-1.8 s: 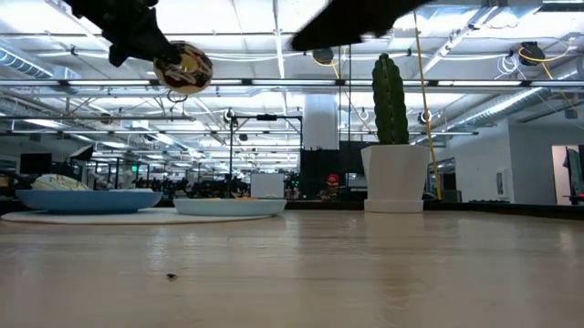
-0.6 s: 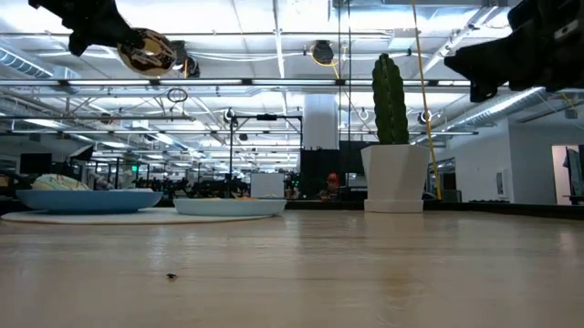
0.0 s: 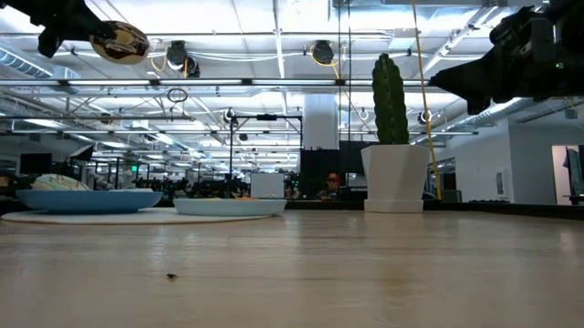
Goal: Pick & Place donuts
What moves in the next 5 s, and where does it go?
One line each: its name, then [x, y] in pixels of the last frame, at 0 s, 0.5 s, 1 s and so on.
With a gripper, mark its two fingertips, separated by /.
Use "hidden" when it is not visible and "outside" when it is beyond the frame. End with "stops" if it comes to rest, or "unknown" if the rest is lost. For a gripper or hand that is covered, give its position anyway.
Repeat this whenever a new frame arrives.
chocolate-drizzled donut: [120, 42] [114, 72] [96, 117] [86, 144] [79, 167] [73, 182] stops
robot's left gripper: [121, 44]/[121, 44] [117, 50]/[118, 48] [98, 113]/[99, 113] [82, 145]/[84, 145] [83, 156]/[88, 156] [80, 157]/[99, 157] [120, 129]/[140, 124] [162, 72]/[157, 50] [151, 84]/[141, 65] [153, 81]/[135, 60] [155, 86]/[139, 67]

